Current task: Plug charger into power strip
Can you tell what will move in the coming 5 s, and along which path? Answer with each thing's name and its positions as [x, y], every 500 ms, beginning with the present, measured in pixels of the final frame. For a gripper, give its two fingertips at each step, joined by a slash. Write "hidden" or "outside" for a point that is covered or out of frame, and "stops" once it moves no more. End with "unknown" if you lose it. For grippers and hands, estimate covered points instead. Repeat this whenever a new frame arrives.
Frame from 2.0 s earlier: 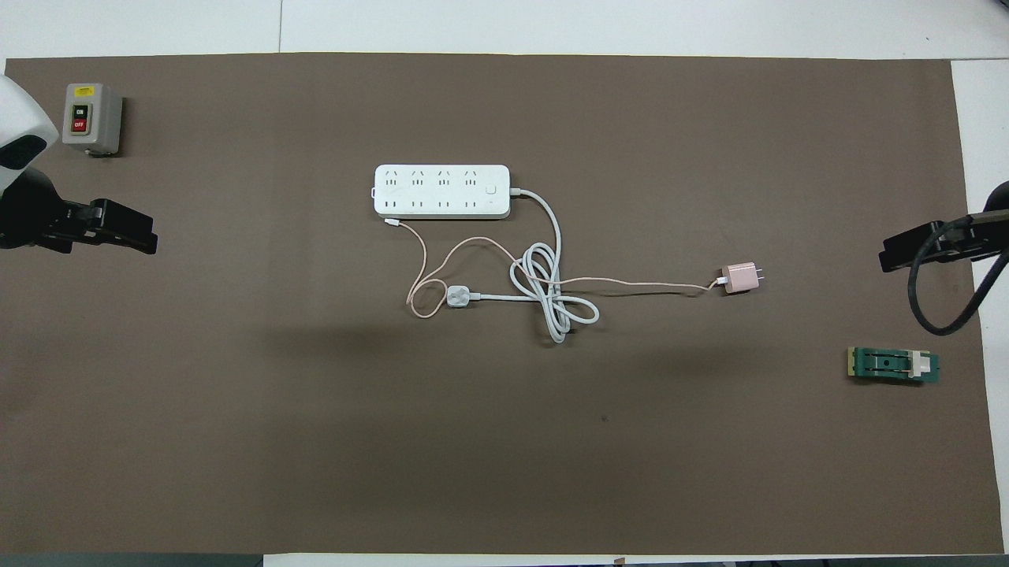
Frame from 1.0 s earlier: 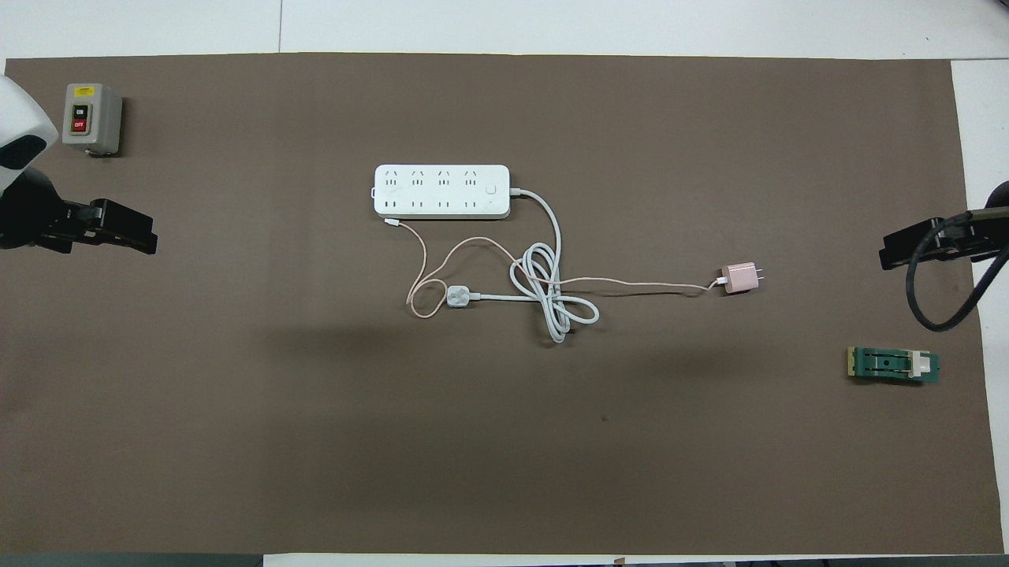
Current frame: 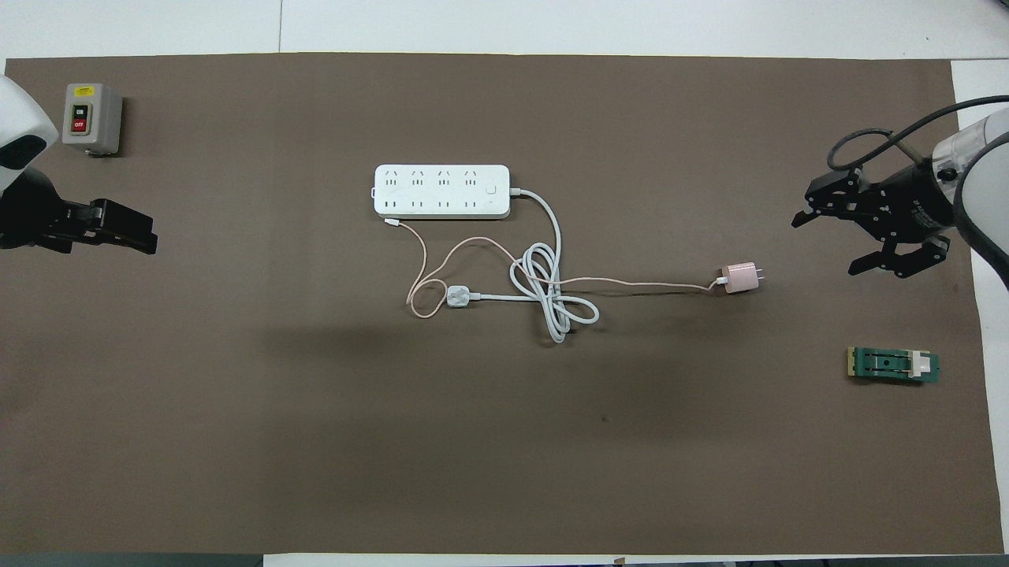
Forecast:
pink charger: [741, 277] [741, 277] [741, 277] [741, 277] [741, 277] [741, 279] [739, 284] [734, 280] [720, 244] [620, 212] [498, 209]
robot's left gripper: [147, 244]/[67, 244] [146, 244]/[66, 244] [164, 242]/[93, 243] [224, 239]/[172, 242] [271, 250]/[230, 257] [301, 251]/[269, 258] [342, 249]/[315, 258] [381, 224]/[364, 245] [420, 201]/[407, 227] [423, 168]/[425, 199] [436, 150]/[440, 178]
robot's right gripper: [851, 266]/[798, 223] [804, 273]/[777, 217] [786, 304]/[763, 251] [766, 309]/[743, 257] [760, 310]/[739, 259] [755, 313]/[736, 262] [746, 301]/[735, 273] [740, 297]/[730, 272] [727, 257]/[715, 228] [629, 230]/[619, 196] [510, 230]/[504, 194]

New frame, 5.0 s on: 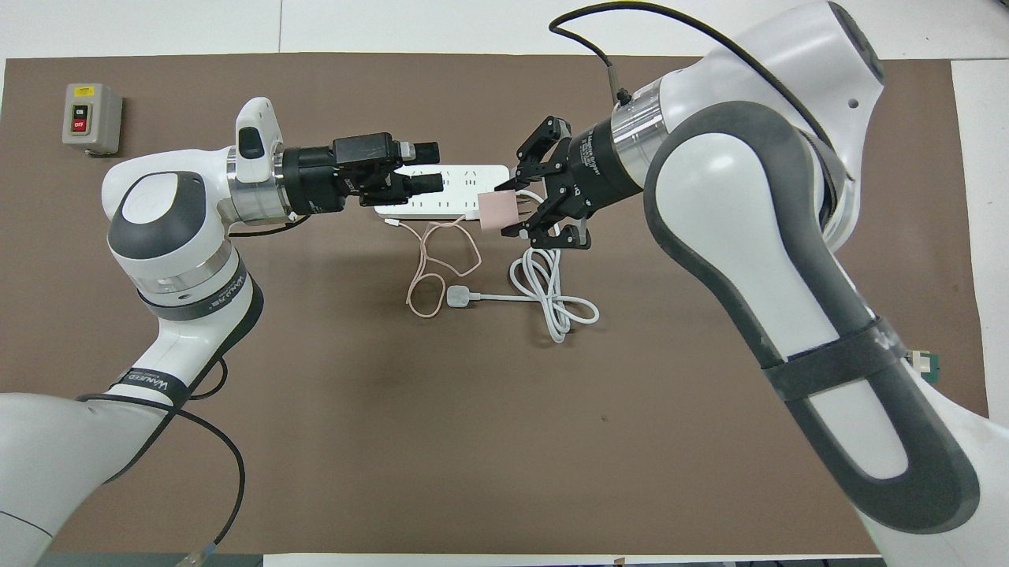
pink charger: [497, 209] [494, 209] [497, 209] [498, 208] [498, 208] [498, 205] [492, 195] [467, 183] [410, 181] [366, 200] [343, 209]
robot's left gripper: [437, 151]/[441, 179] [490, 181]/[491, 204] [491, 195]/[493, 219] [485, 199]/[488, 227] [493, 202]/[495, 225] [498, 203]/[499, 213] [495, 202]/[495, 203] [469, 184]/[469, 184] [408, 184]/[408, 185] [360, 208]/[360, 208] [333, 211]/[332, 210]
robot's right gripper: [509, 230]/[503, 194] [503, 230]/[498, 194] [505, 229]/[500, 193] [508, 227]/[503, 191] [508, 227]/[503, 191] [508, 226]/[503, 190] [505, 220]/[500, 183] [523, 229]/[515, 160] [643, 218]/[625, 147] [756, 227]/[710, 169] [814, 212]/[748, 187]

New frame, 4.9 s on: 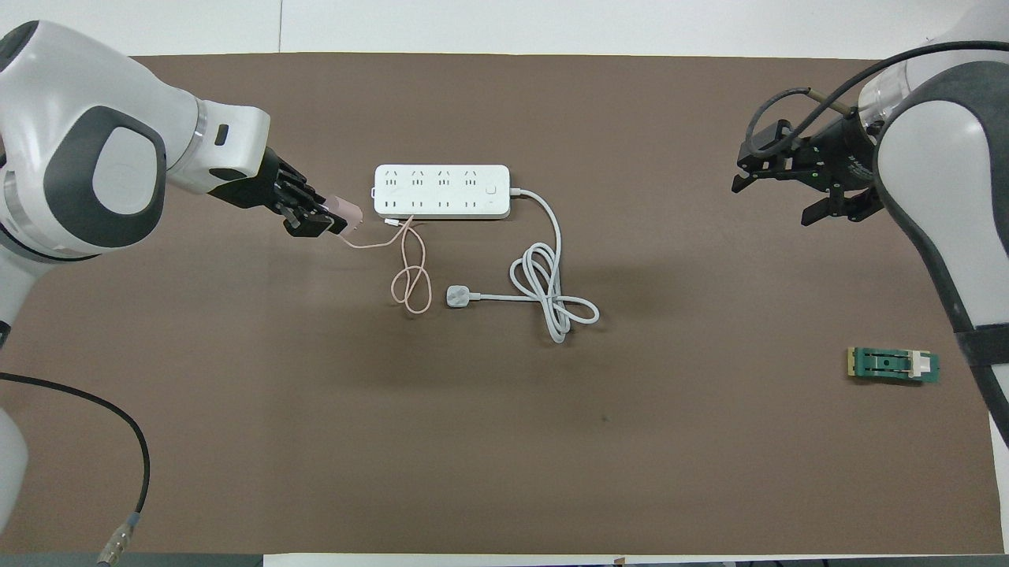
pink charger: [342, 214] [352, 169] [364, 175] hidden hidden hidden hidden hidden hidden hidden hidden
robot's left gripper: [334, 216]/[334, 216] [345, 170]/[344, 170] [351, 178]/[351, 177] [363, 177]/[363, 176] [371, 183]/[371, 183] [377, 189]/[377, 188] [376, 190]/[376, 189] [380, 192]/[380, 191] [380, 194]/[380, 193] stops
robot's right gripper: [804, 215]/[740, 186] [880, 197]/[806, 193] [958, 236]/[875, 241] [970, 257]/[886, 266] [971, 266]/[887, 274] [975, 265]/[890, 272] stops

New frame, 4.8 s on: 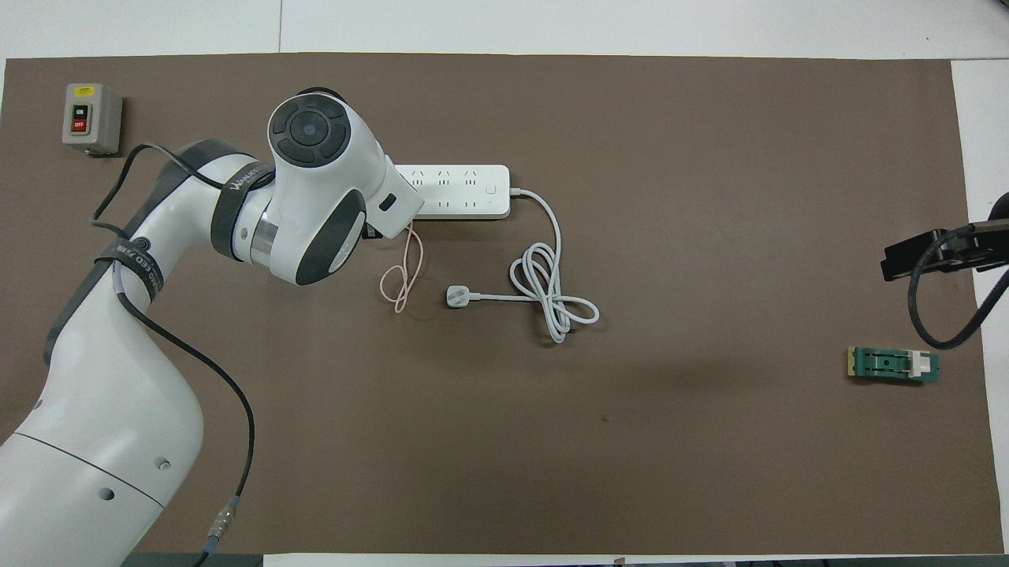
robot's left gripper: [381, 201]/[380, 200] [381, 201]/[381, 201] [382, 201]/[381, 200] [382, 201]/[382, 200] [382, 200]/[382, 199] [383, 200]/[383, 200] [386, 203]/[386, 200] [403, 213]/[402, 176] [361, 199]/[339, 137] [214, 218]/[150, 178] [125, 219]/[34, 224]

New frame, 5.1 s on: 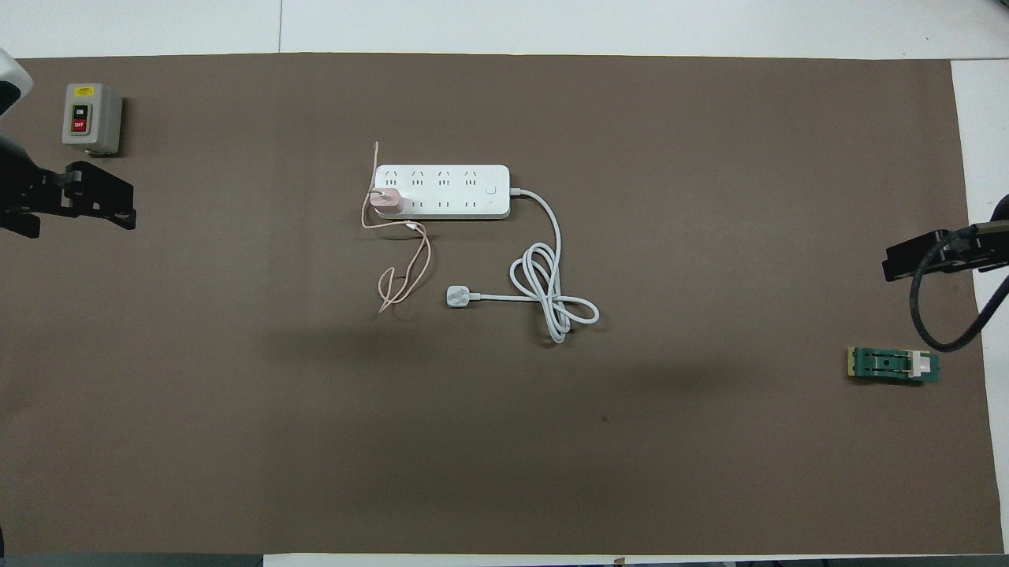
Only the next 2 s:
robot's left gripper: [125, 220]/[34, 228] [103, 243]/[9, 255] [62, 287]/outside [102, 268]/[16, 283] [104, 266]/[17, 279]

